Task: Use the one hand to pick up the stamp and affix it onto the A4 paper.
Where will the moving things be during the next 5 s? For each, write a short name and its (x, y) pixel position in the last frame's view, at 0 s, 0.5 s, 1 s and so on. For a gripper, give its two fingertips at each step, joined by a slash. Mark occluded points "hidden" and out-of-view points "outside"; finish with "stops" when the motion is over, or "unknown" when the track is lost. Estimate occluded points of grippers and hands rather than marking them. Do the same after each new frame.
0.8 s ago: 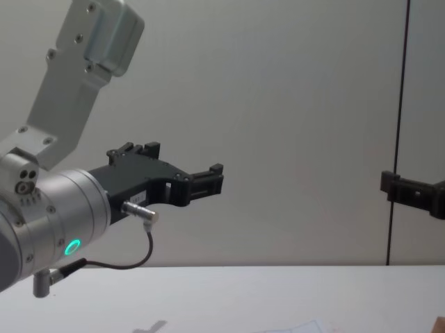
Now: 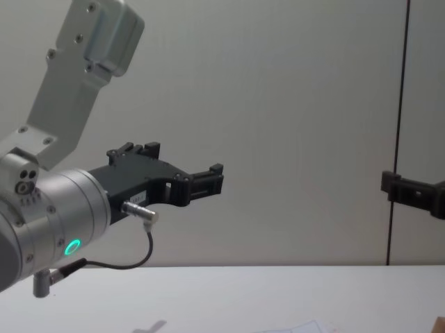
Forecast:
wooden block stamp: (440, 327) (440, 327) (440, 327) (440, 327) (440, 327) (439, 326) (440, 327) (442, 331) hidden hidden (395, 300)
right gripper: (386, 182)/(444, 164) (424, 209)/(444, 190) (444, 268)/(444, 247) (441, 301)/(444, 279) (437, 332)/(444, 310) (442, 332)/(444, 324) (444, 332)/(444, 331) outside outside outside (392, 304)/(413, 298)

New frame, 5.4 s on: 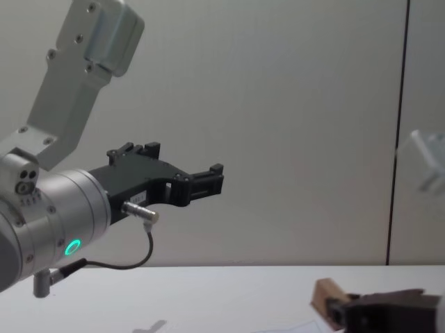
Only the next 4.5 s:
wooden block stamp: (332, 304) (280, 325) (255, 330) (246, 330) (249, 325) (299, 296) (348, 267) (382, 280) (413, 304) (443, 327)
white A4 paper: (302, 329) hidden hidden hidden hidden hidden (290, 329) stops
right gripper: (330, 308)/(351, 302) (277, 331)/(298, 324) (254, 332)/(274, 332) (246, 332)/(266, 332) (249, 327)/(269, 327) (297, 298)/(317, 296) (346, 269)/(365, 266) outside outside outside

